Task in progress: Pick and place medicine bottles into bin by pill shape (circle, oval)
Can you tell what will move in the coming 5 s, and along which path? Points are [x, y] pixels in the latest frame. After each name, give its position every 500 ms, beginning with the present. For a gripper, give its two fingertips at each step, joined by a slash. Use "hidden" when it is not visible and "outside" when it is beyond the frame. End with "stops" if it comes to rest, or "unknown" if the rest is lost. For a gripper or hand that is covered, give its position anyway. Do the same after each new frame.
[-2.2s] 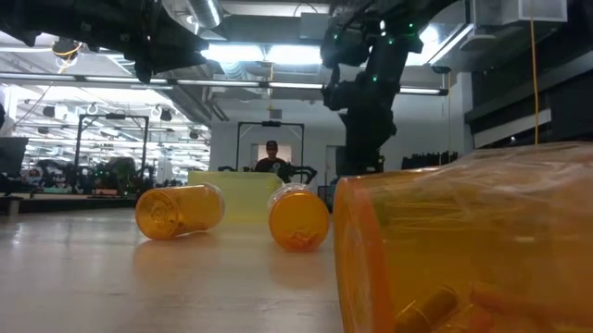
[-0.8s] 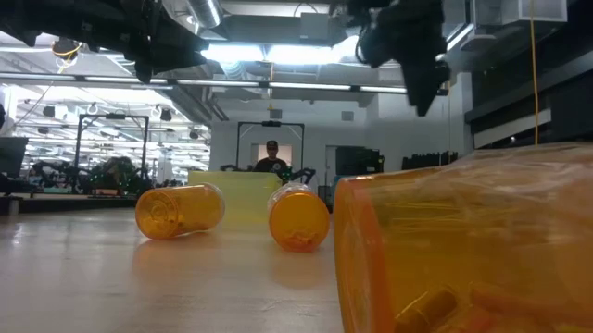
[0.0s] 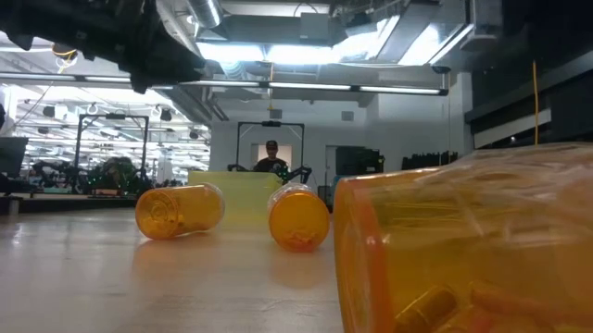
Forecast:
orange pill bottle with white cap: hidden hidden hidden hidden hidden [360, 121] [247, 118] hidden hidden hidden hidden
robot's left gripper: [201, 76]/[204, 67] [201, 79]/[204, 67] [201, 78]/[204, 68] [201, 78]/[204, 68] [201, 78]/[204, 68] [201, 78]/[204, 68] [195, 92]/[198, 84] [189, 104]/[193, 96] [189, 104]/[193, 97] [205, 83]/[204, 71] [195, 98]/[201, 78]
robot's right gripper: [512, 33]/[535, 59] outside outside outside outside [304, 134]/[333, 144] [229, 124]/[247, 135] [230, 127]/[254, 145] [202, 66]/[225, 96] outside/[316, 19] outside/[357, 2]

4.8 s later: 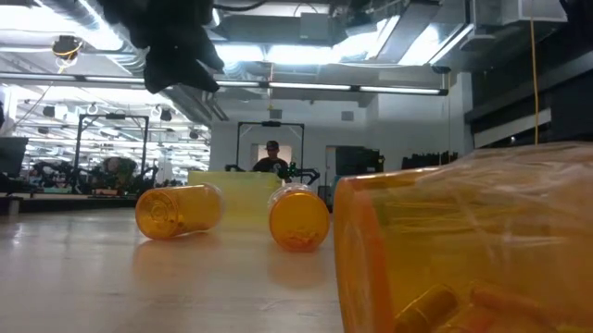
orange pill bottle with white cap: [180, 211] [180, 211] [180, 211] [179, 210] [178, 208] [216, 142] [242, 113] [238, 155] [232, 207] stops
robot's left gripper: [214, 89]/[217, 71] [184, 133]/[190, 117] [180, 155]/[197, 136] [163, 201]/[192, 184] [157, 222]/[185, 211] [224, 131]/[242, 113] [231, 133]/[245, 124] [220, 141]/[237, 131] [188, 145]/[204, 129] [160, 92]/[157, 74] [144, 75]/[128, 50]
robot's right gripper: outside/[352, 14] outside outside outside outside outside outside outside outside outside [326, 1]/[359, 23]

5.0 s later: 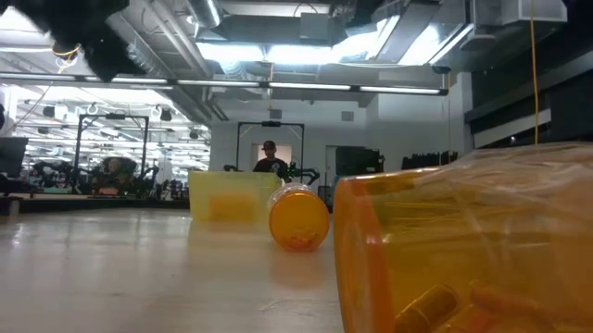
orange pill bottle with white cap: [486, 259] [486, 259] [486, 259] [486, 259] [486, 259] [486, 259] [482, 259] [419, 235] [357, 212] [310, 210] [309, 210]
robot's left gripper: [144, 75]/[128, 50] [165, 96]/[149, 77] [163, 137]/[153, 126] [164, 142]/[160, 133] stops
robot's right gripper: [326, 1]/[359, 23] outside/[350, 22] outside/[339, 17] outside/[337, 17] [294, 0]/[347, 36] outside [388, 86]/outside [361, 201]/[460, 208] [323, 196]/[374, 193] [277, 190]/[319, 189] [274, 128]/[317, 134]

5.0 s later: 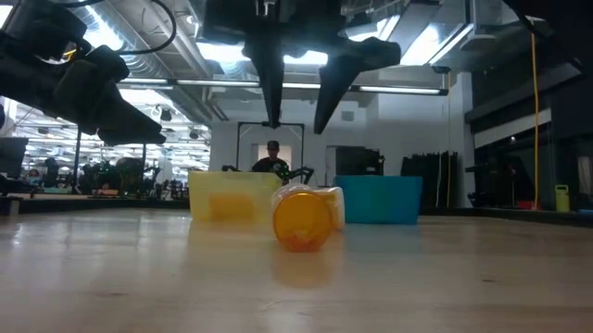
orange pill bottle with white cap: [232, 207] [232, 207] [232, 207] [232, 207] [232, 207] [232, 207] [230, 207] [218, 207] [213, 207] stops
orange pill bottle with white cap: [309, 210] [310, 210] [315, 210] [326, 210] [335, 207] [307, 173] [254, 134] hidden hidden hidden hidden
robot's right gripper: [274, 128]/[317, 134] [276, 134]/[306, 139] [295, 147]/[307, 152] [306, 199]/[311, 199] [328, 246]/[330, 238] [285, 174]/[294, 176] [235, 140]/[250, 148] [237, 140]/[257, 151] [244, 102]/[262, 120] [276, 63]/[307, 86] [250, 1]/[306, 39]

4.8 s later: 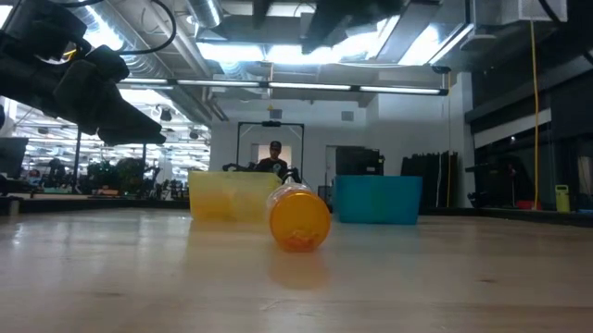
orange pill bottle with white cap: [298, 218] [298, 218] [295, 218] [292, 218] [277, 208] [263, 199] [248, 189] [241, 132] [235, 144] [234, 147] [227, 162]
robot's left gripper: [164, 141]/[160, 133] [174, 96]/[158, 80] [150, 117]/[121, 96] [150, 117]/[121, 95] [151, 125]/[126, 105] [148, 132]/[122, 113] [153, 132]/[130, 117] [160, 135]/[144, 123] [164, 137]/[155, 129] stops
robot's right gripper: [260, 26]/[305, 55] [252, 71]/[319, 98] [249, 164]/[314, 174] [255, 228]/[318, 229] [249, 226]/[311, 228] [245, 219]/[287, 221] [227, 195]/[263, 200] [220, 133]/[246, 141] [221, 145]/[244, 154] stops

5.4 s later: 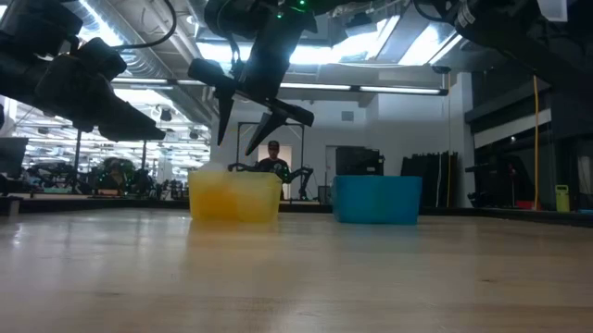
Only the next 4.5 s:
orange pill bottle with white cap: [218, 186] [218, 186] [218, 186] [218, 186] [218, 186] [218, 186] [218, 186] [218, 186] [219, 189] [222, 197]
robot's left gripper: [164, 137]/[154, 129] [164, 137]/[154, 129] [164, 138]/[154, 129] [164, 138]/[154, 129] [163, 139]/[153, 131] [164, 133]/[150, 123] [165, 127]/[152, 119] stops
robot's right gripper: [219, 144]/[245, 155] [220, 144]/[248, 155] [217, 143]/[253, 157] [207, 137]/[243, 152] [202, 149]/[223, 157] [200, 144]/[209, 148] [199, 144]/[208, 148] [199, 151]/[208, 155] [209, 166]/[217, 168] [216, 170]/[225, 172]

